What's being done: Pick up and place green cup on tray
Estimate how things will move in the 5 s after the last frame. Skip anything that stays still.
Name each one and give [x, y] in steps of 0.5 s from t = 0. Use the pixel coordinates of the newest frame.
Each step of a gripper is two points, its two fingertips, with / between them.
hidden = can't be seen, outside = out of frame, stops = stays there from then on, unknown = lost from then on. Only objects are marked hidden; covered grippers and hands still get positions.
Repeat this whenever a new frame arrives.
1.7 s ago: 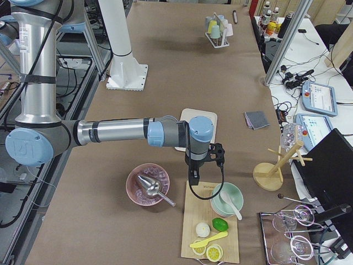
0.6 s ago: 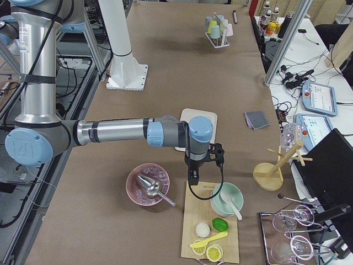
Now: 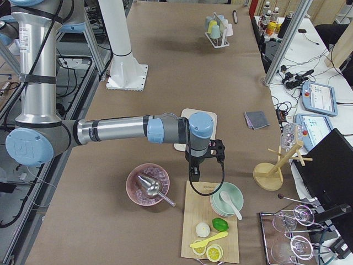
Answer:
cream rectangular tray: [196, 131] [196, 131] [196, 131] [196, 131] [196, 131] [196, 131] [196, 131] [194, 132] [191, 132] [193, 118] [197, 100]
robot's left gripper: outside outside outside outside outside/[205, 3] outside/[210, 5] [223, 1]/[213, 9] [222, 15]/[212, 15] [218, 22]/[210, 19] [218, 27]/[210, 24] [219, 28]/[211, 25]
robot's right gripper: [192, 160]/[193, 179] [191, 161]/[192, 179] [189, 158]/[190, 177] [190, 147]/[190, 163] [193, 142]/[193, 157] [193, 144]/[192, 158] [194, 146]/[193, 158] [193, 150]/[193, 155] [190, 154]/[190, 155] [193, 143]/[193, 144] [202, 119]/[202, 120]

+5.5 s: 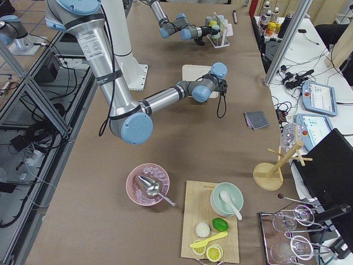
cream rectangular tray: [200, 81] [194, 78] [188, 75] [184, 75] [183, 76] [181, 76] stops
robot's right gripper: [200, 97]/[200, 98] [191, 89]/[191, 89] [185, 88]/[185, 89] [182, 91]/[182, 91] [182, 91]/[181, 92] [180, 90]/[180, 91] [179, 90]/[179, 91] [179, 89]/[179, 91] [184, 90]/[183, 98] [197, 109]/[198, 122] [200, 140]/[203, 156]

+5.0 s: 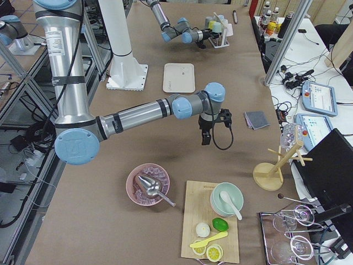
green cup: [217, 28] [216, 25] [216, 22] [216, 17] [216, 14] [215, 15] [211, 24] [206, 33] [199, 39] [194, 46] [191, 56]
robot's left gripper: [220, 34]/[216, 31] [220, 31]/[215, 28] [219, 28]/[215, 24] [219, 22]/[215, 19] [219, 22]/[215, 19] [219, 22]/[215, 21] [215, 29]/[212, 30] [209, 36]/[204, 40] [203, 40]/[196, 46] [199, 48]/[191, 52] [193, 62]/[184, 63]
robot's right gripper: [201, 138]/[204, 153] [198, 161]/[201, 180] [190, 172]/[190, 192] [190, 172]/[190, 192] [190, 171]/[191, 191] [191, 168]/[192, 189] [189, 172]/[189, 193] [189, 180]/[189, 201] stops

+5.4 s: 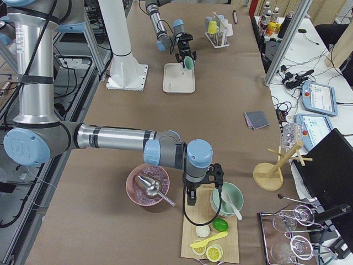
green cup: [188, 63] [187, 64] [185, 65] [184, 66] [183, 67] [183, 68] stops
robot's left gripper: [193, 67]/[184, 68] [193, 68]/[184, 69] [190, 69]/[181, 70] [188, 70]/[180, 71] [187, 72]/[178, 72] [187, 73]/[179, 73] [188, 71]/[177, 72] [189, 70]/[177, 71] [188, 66]/[176, 68] [190, 63]/[178, 65] [200, 60]/[188, 63]

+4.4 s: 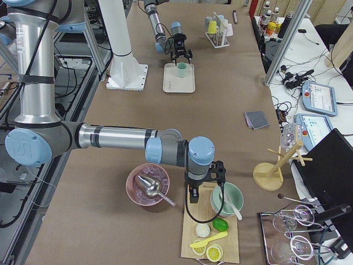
robot's left gripper: [189, 64]/[176, 66] [198, 61]/[186, 63] [210, 55]/[199, 60] [220, 46]/[211, 53] [230, 30]/[222, 39] [232, 17]/[224, 26] [225, 3]/[218, 9] outside/[202, 1] outside/[194, 1] outside/[191, 1] outside/[191, 1]

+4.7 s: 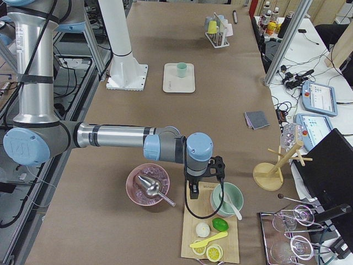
robot's left gripper: outside/[191, 1] outside outside stops

